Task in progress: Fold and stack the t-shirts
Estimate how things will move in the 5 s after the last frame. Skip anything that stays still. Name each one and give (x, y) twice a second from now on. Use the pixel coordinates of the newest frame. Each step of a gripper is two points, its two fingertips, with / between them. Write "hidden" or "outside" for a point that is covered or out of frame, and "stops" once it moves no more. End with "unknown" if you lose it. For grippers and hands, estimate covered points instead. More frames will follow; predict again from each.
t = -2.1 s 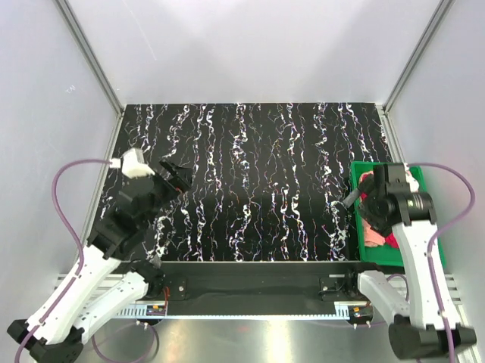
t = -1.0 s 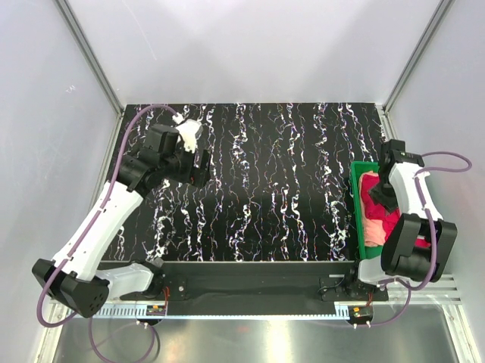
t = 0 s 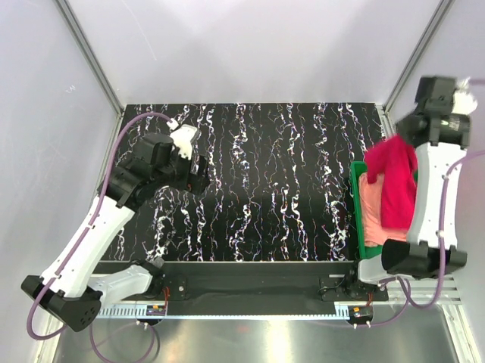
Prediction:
red t-shirt: (397, 180) (290, 123) (242, 184) (242, 184) (242, 184) (241, 177) (240, 171) (245, 180) stops
robot's left gripper: (183, 172)/(208, 181) (179, 186)/(204, 189) (195, 193)/(216, 190) (197, 176)/(215, 169) (207, 179)/(219, 175) (214, 171)/(214, 171) (177, 82)/(177, 82) (169, 196)/(189, 186) (184, 178)/(204, 174) (218, 177)/(231, 180) (222, 177)/(232, 181)
robot's right gripper: (402, 132)/(402, 132) (303, 122)/(313, 129) (286, 181)/(300, 190) (273, 144)/(290, 155) (269, 147)/(281, 154) (270, 144)/(270, 144) (274, 79)/(274, 79) (290, 173)/(296, 177) (290, 181)/(304, 188) (300, 158)/(310, 166) (298, 161)/(308, 167)

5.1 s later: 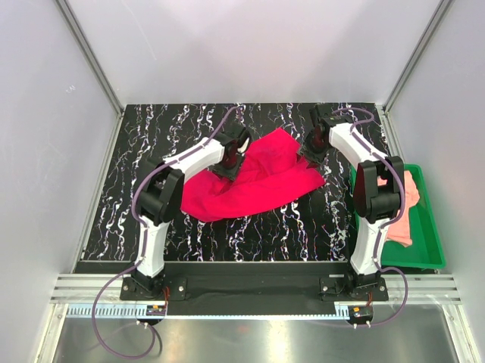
red t-shirt: (246, 181) (246, 181) (246, 181) (246, 181) (247, 180) (245, 170) (226, 111) (227, 125) (231, 193) (234, 206) (234, 206)
robot's left gripper: (223, 178)/(230, 181) (226, 180)/(226, 180) (225, 170)/(225, 170) (222, 168)/(222, 168) (218, 161)/(218, 161) (195, 132)/(195, 132) (162, 28)/(162, 28) (151, 129)/(151, 129) (130, 220)/(149, 202) (177, 192)/(193, 186) (185, 178)/(199, 174)
robot's right gripper: (298, 161)/(307, 167) (300, 163)/(307, 169) (298, 162)/(304, 168) (297, 162)/(302, 167) (300, 167)/(301, 168) (303, 148)/(303, 148) (313, 54)/(313, 54) (313, 114)/(313, 114) (300, 201)/(311, 209) (302, 189)/(311, 194) (311, 179)/(319, 184)

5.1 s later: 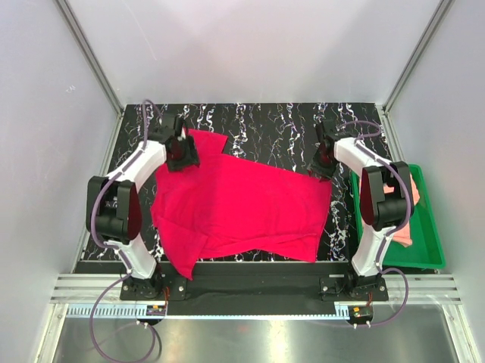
red t-shirt: (234, 206) (234, 206) (234, 207) (234, 208) (234, 208) (234, 208) (234, 208) (234, 208) (234, 208) (234, 207) (236, 185)
robot's left gripper: (183, 170)/(197, 165) (184, 182)/(198, 176) (183, 217)/(197, 208) (170, 136)/(183, 131) (175, 130)/(186, 128) (179, 135)/(189, 135) (180, 136)/(188, 137) (185, 137)/(185, 137) (185, 135)/(185, 135) (186, 131)/(186, 131) (186, 110)/(186, 110)
robot's right gripper: (311, 175)/(320, 181) (307, 173)/(316, 178) (306, 180)/(315, 186) (304, 179)/(313, 185) (305, 173)/(314, 180) (308, 175)/(316, 182) (308, 181)/(317, 187) (315, 174)/(321, 180) (322, 172)/(328, 181) (322, 177)/(325, 183) (325, 170)/(325, 170)

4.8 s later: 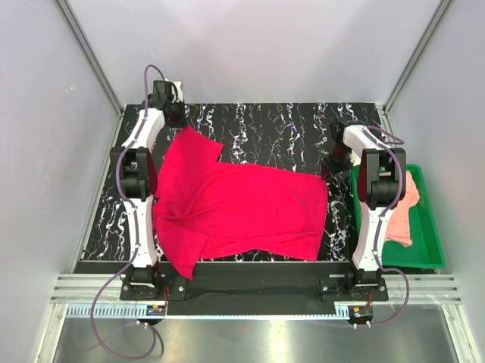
red t-shirt: (233, 206) (239, 152) (226, 58) (218, 81) (210, 88) (201, 115) (198, 149) (225, 186) (240, 192) stops
robot's left gripper: (186, 125)/(187, 125) (172, 54)/(173, 54) outside outside outside outside (25, 3)/(26, 4) (131, 75)/(131, 75) (162, 116)/(162, 116) (166, 116)/(166, 116) (163, 126)/(163, 125)
robot's right gripper: (323, 179)/(323, 179) (329, 120)/(329, 120) (364, 49)/(364, 49) (360, 34)/(360, 34) (358, 38)/(358, 38) (389, 36)/(389, 36) (401, 69)/(401, 69) (336, 102)/(336, 102) (311, 123)/(311, 123) (314, 112)/(314, 112) (314, 118)/(314, 118)

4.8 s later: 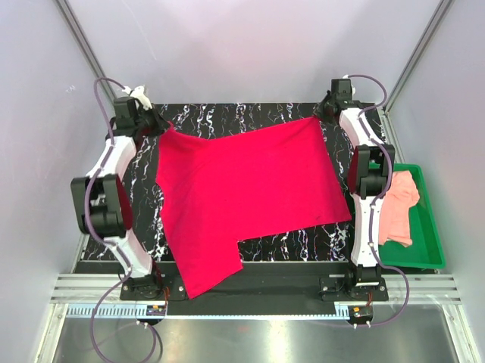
red t-shirt: (241, 191) (242, 195) (245, 204) (247, 206) (247, 207) stops
robot's left gripper: (168, 125)/(168, 125) (165, 143)/(165, 143) (163, 166)/(163, 166) (168, 183)/(168, 183) (168, 190)/(168, 189) (168, 194)/(169, 194) (169, 196)/(169, 196) (166, 203)/(173, 200) (155, 181)/(165, 175) (159, 168)/(167, 162) (164, 173)/(170, 168)
robot's right gripper: (315, 115)/(315, 115) (316, 131)/(316, 131) (321, 135)/(321, 135) (323, 140)/(323, 140) (324, 150)/(324, 150) (329, 151)/(329, 151) (331, 153)/(331, 153) (333, 157)/(334, 158) (327, 142)/(339, 148) (319, 139)/(331, 145) (318, 134)/(332, 140)

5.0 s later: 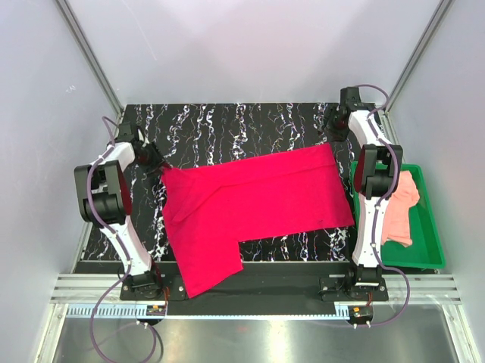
robot's left gripper: (163, 173)/(170, 168) (162, 174)/(167, 170) (164, 173)/(165, 172) (162, 170)/(162, 170) (159, 172)/(160, 171) (155, 172)/(162, 165) (157, 172)/(162, 167) (160, 172)/(161, 171) (161, 171)/(161, 171) (152, 172)/(160, 164) (179, 164)/(187, 160)
robot's right gripper: (318, 133)/(331, 139) (320, 138)/(332, 143) (323, 140)/(331, 144) (329, 142)/(329, 142) (333, 141)/(333, 141) (322, 138)/(330, 142) (318, 142)/(325, 145) (320, 143)/(325, 146) (328, 142)/(328, 142) (323, 133)/(331, 138) (330, 131)/(345, 139)

